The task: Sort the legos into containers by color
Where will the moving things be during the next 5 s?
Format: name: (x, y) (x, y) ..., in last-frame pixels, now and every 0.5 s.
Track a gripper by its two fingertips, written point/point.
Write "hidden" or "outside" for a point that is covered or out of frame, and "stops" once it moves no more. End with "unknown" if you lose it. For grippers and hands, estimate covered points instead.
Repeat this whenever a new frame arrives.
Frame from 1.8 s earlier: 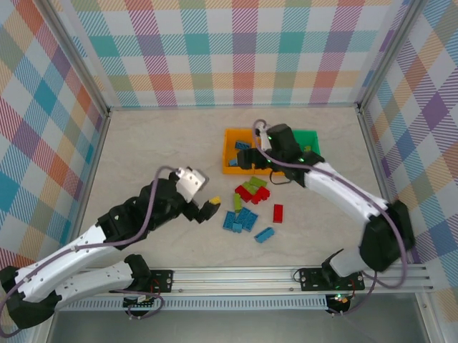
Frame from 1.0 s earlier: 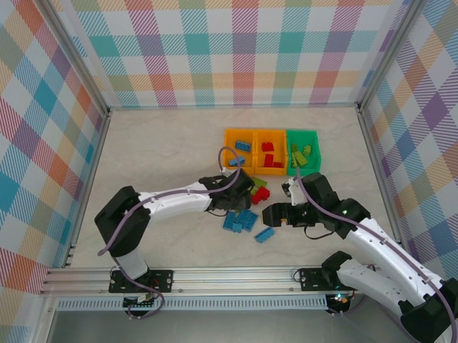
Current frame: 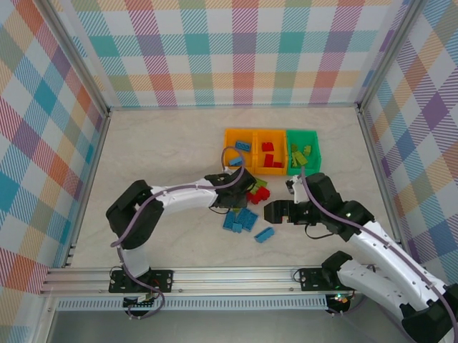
lime green lego brick: (236, 202) (284, 169) (302, 157) (302, 159) (302, 159) (302, 159) hidden hidden hidden (302, 159) (302, 159)
long red lego brick: hidden (278, 213) (278, 213) (278, 213) (278, 213) (278, 201) (271, 167) (267, 150) stops
robot's left gripper: (234, 198)/(238, 198) (288, 156)/(292, 157) (303, 139)/(315, 142) (286, 157)/(299, 169) (218, 189)/(231, 215) (207, 216)/(211, 248) (201, 208)/(209, 240) (187, 193)/(206, 219) (187, 185)/(212, 201) (214, 189)/(238, 198) (211, 194)/(233, 208)
robot's right gripper: (264, 213)/(282, 213) (289, 191)/(310, 193) (295, 190)/(317, 194) (287, 197)/(309, 202) (269, 212)/(291, 215) (276, 214)/(282, 215) (269, 172)/(276, 172) (266, 149)/(278, 150) (262, 159)/(278, 160) (261, 206)/(279, 206) (255, 188)/(272, 195)

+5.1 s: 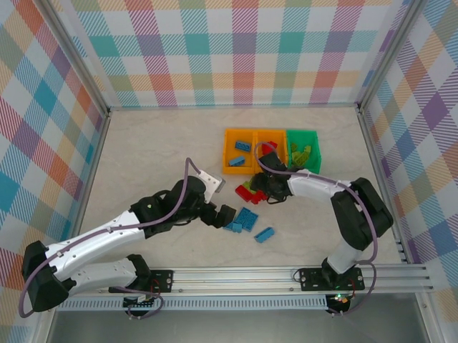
red lego brick: (263, 193) (263, 194) hidden (291, 146) (268, 159) hidden hidden hidden hidden hidden hidden
robot's left gripper: (211, 195)/(233, 210) (215, 201)/(234, 219) (224, 201)/(242, 222) (223, 198)/(242, 218) (217, 194)/(240, 209) (241, 179)/(264, 190) (250, 177)/(272, 188) (251, 177)/(270, 187) (256, 182)/(266, 187) (272, 179)/(276, 182) (308, 135)/(314, 139)
robot's right gripper: (256, 186)/(272, 192) (263, 190)/(272, 194) (300, 165)/(310, 170) (284, 137)/(293, 141) (270, 136)/(286, 142) (283, 184)/(300, 189) (285, 202)/(302, 208) (284, 200)/(301, 207) (283, 200)/(301, 207) (287, 199)/(306, 206) (300, 199)/(322, 207)

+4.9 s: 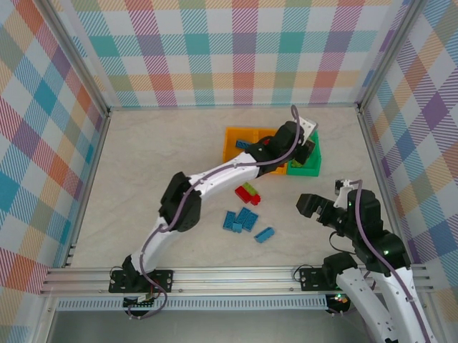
small red lego brick: (255, 199) (255, 199) (255, 199) (255, 199) (255, 199) hidden hidden hidden hidden (270, 154) (270, 154)
robot's left gripper: (305, 140)/(310, 143) (299, 133)/(314, 142) (257, 147)/(273, 163) (204, 197)/(213, 230) (200, 208)/(205, 240) (201, 210)/(205, 242) (202, 210)/(206, 242) (201, 206)/(207, 237) (202, 205)/(208, 236) (205, 207)/(210, 239) (205, 208)/(210, 239)
robot's right gripper: (299, 198)/(320, 205) (301, 200)/(322, 208) (282, 200)/(303, 208) (255, 187)/(271, 189) (251, 201)/(265, 202) (257, 202)/(265, 202) (264, 197)/(269, 197) (265, 147)/(277, 147) (250, 165)/(264, 164) (236, 201)/(252, 194) (236, 199)/(248, 193)

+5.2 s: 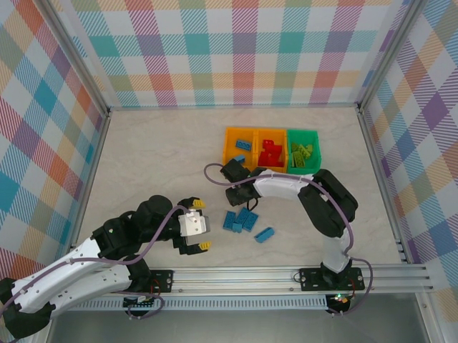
long red lego brick: hidden (246, 174) (264, 159) hidden (269, 155) (269, 155) hidden (269, 155) (269, 155) (269, 155) hidden
lime green lego brick: hidden (250, 189) (250, 189) (250, 189) hidden hidden hidden hidden hidden (296, 141) (296, 141)
robot's left gripper: (205, 208)/(210, 239) (205, 208)/(210, 239) (205, 208)/(210, 239) (207, 210)/(211, 241) (206, 209)/(211, 240) (206, 209)/(211, 240) (205, 206)/(212, 236) (200, 202)/(212, 230) (204, 200)/(215, 227) (210, 210)/(215, 240) (209, 210)/(214, 240)
robot's right gripper: (233, 198)/(242, 194) (245, 176)/(252, 174) (263, 139)/(276, 139) (248, 181)/(265, 178) (246, 193)/(259, 188) (250, 193)/(256, 190) (279, 151)/(285, 151) (290, 143)/(305, 146) (262, 211)/(277, 212) (258, 234)/(278, 240) (262, 234)/(270, 238)

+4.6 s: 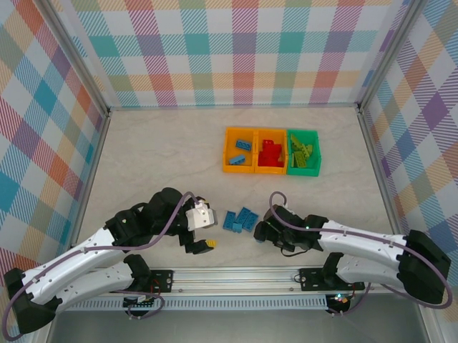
blue lego brick: (264, 234) hidden hidden hidden (231, 150) (231, 150) (231, 150) (231, 150) (231, 150) (231, 150) hidden
robot's left gripper: (210, 210)/(215, 240) (209, 210)/(214, 240) (208, 209)/(214, 239) (204, 207)/(211, 236) (205, 207)/(213, 235) (207, 195)/(232, 203) (217, 209)/(234, 210) (219, 213)/(235, 213) (222, 213)/(235, 213) (217, 216)/(224, 216) (232, 153)/(240, 153)
robot's right gripper: (259, 234)/(277, 240) (263, 234)/(269, 237) (257, 179)/(262, 180) (233, 142)/(245, 139) (242, 159)/(258, 155) (260, 210)/(274, 207) (257, 213)/(272, 211) (257, 213)/(272, 211) (257, 213)/(272, 211) (255, 214)/(270, 212) (259, 208)/(274, 206)

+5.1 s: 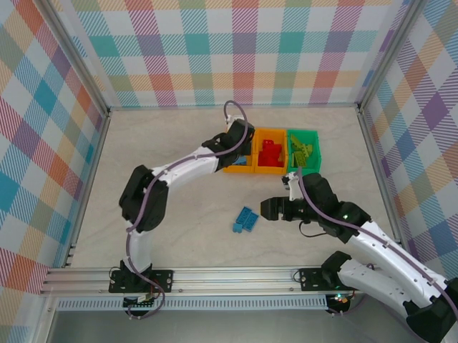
small blue lego brick: (237, 228) hidden hidden hidden hidden hidden hidden hidden hidden (247, 147) (247, 147)
robot's left gripper: (235, 139)/(242, 139) (228, 140)/(244, 141) (222, 214)/(241, 222) (230, 227)/(246, 235) (232, 227)/(240, 230) (232, 217)/(240, 219) (240, 149)/(247, 149) (240, 137)/(253, 138) (237, 197)/(250, 202) (239, 204)/(255, 209) (239, 205)/(251, 208)
robot's right gripper: (260, 207)/(275, 206) (262, 211)/(278, 210) (259, 208)/(279, 208) (261, 208)/(281, 208) (261, 208)/(282, 208) (260, 214)/(280, 212) (263, 210)/(284, 206) (267, 214)/(289, 212) (264, 212)/(285, 210) stops

